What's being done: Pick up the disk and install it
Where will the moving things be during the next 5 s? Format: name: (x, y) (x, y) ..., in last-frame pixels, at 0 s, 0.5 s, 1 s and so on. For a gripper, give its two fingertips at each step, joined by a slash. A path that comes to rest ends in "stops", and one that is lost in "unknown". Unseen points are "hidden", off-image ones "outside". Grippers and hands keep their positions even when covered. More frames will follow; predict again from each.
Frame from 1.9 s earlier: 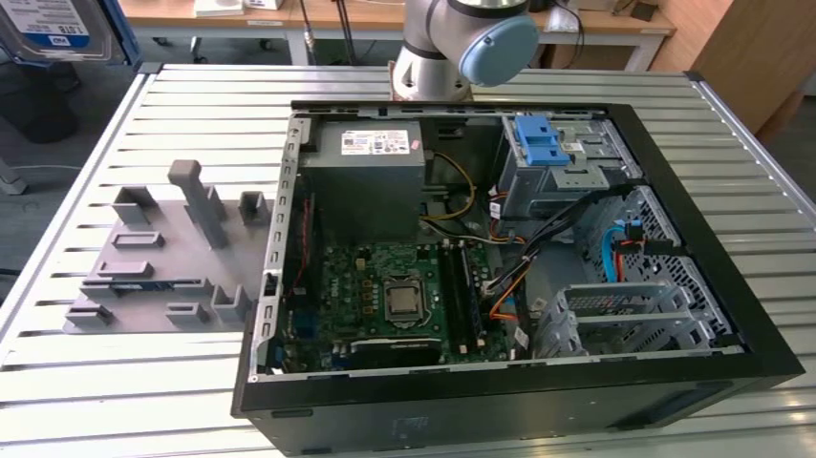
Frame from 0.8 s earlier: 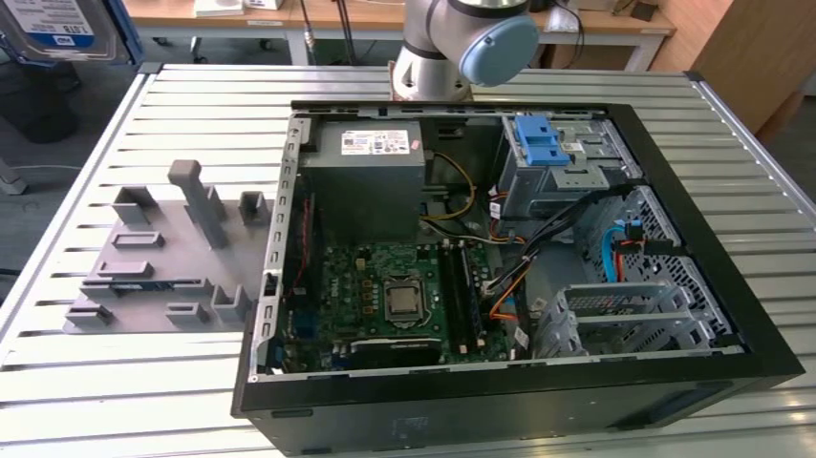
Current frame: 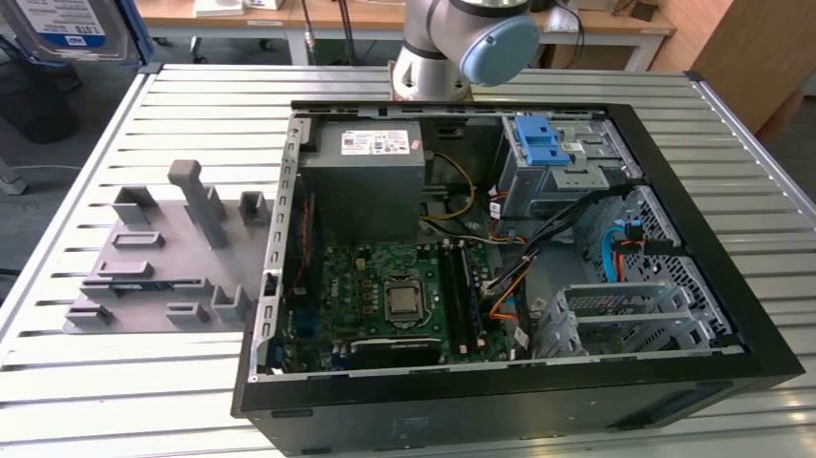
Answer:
hard disk in blue caddy: (75, 22) (78, 22) (78, 24) (75, 25) (78, 25) (84, 25) (91, 25) (97, 25) (103, 25) (111, 25) (120, 25)

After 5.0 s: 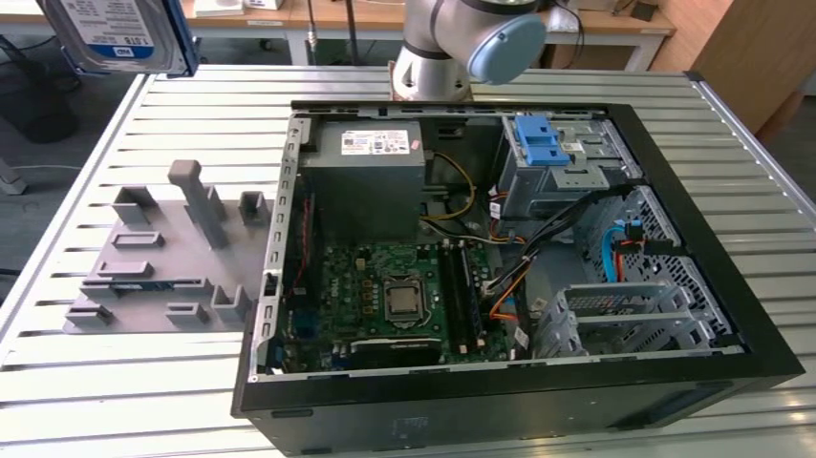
hard disk in blue caddy: (120, 25) (128, 25) (137, 25) (147, 25) (157, 25) (168, 25) (178, 25) (189, 25) (187, 27) (188, 28) (200, 28)

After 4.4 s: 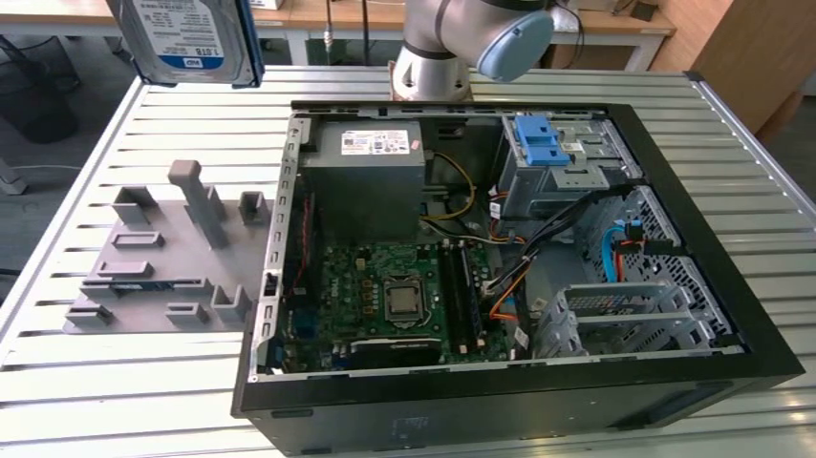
hard disk in blue caddy: (186, 28) (198, 28) (209, 29) (221, 29) (224, 31) (218, 36) (214, 41) (221, 43) (231, 44) (233, 49) (246, 52)
gripper: outside outside outside outside outside outside outside outside outside outside outside/(171, 7)

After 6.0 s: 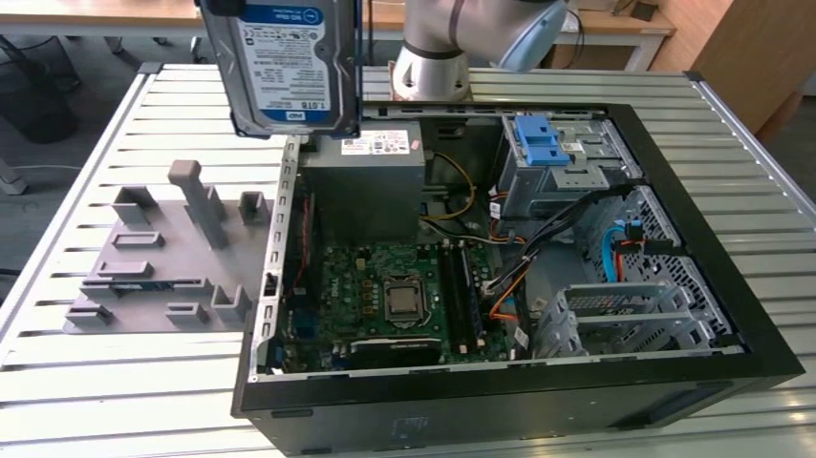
hard disk in blue caddy: (287, 56) (313, 57) (324, 61) (328, 66) (340, 69) (359, 71) (381, 73) (403, 75) (422, 76) (428, 77) (435, 78)
gripper: outside/(228, 13) outside/(260, 14) outside/(273, 17) (277, 7)/(272, 26) (289, 10)/(285, 29) (311, 12)/(308, 32) (331, 13)/(329, 33) (351, 18)/(350, 37) (382, 24)/(383, 43) (400, 26)/(402, 46) (401, 26)/(403, 46)

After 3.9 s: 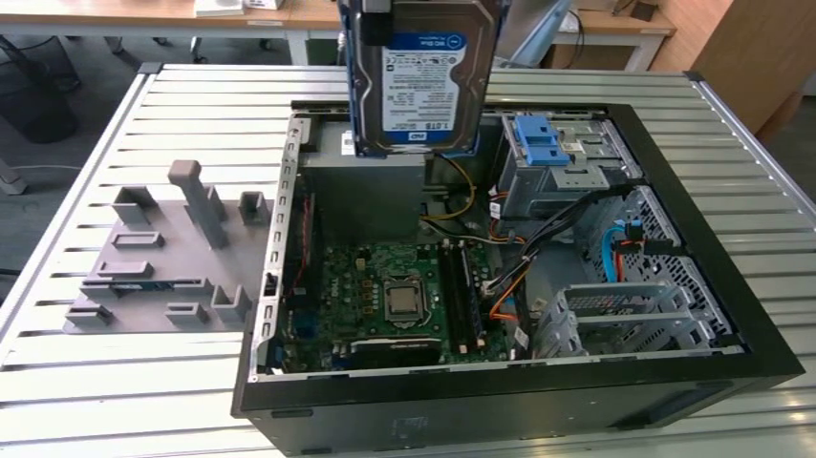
hard disk in blue caddy: (421, 76) (427, 77) (433, 78) (440, 78) (446, 79) (450, 88) (453, 95) (457, 99) (460, 99) stops
gripper: (376, 22)/(376, 42) (400, 26)/(401, 46) (401, 26)/(403, 46) (401, 26)/(403, 46) (401, 27)/(403, 46) (402, 35)/(404, 55) (404, 45)/(406, 67) stops

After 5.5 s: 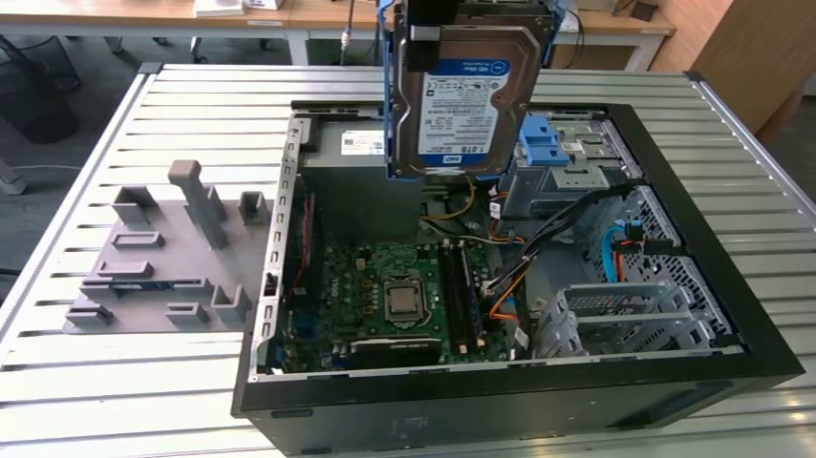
hard disk in blue caddy: (467, 99) (470, 108) (473, 117) (486, 123) (500, 129) (505, 135) (506, 145) (510, 159) (514, 167) (531, 168) (540, 175)
gripper: (416, 46)/(418, 68) (422, 50)/(425, 71) (423, 66)/(427, 88) (434, 74)/(438, 98) (452, 79)/(457, 103) (456, 86)/(461, 110) (457, 97)/(462, 122) (459, 112)/(465, 138) (462, 117)/(467, 144) (482, 119)/(489, 145) (490, 124)/(497, 151)

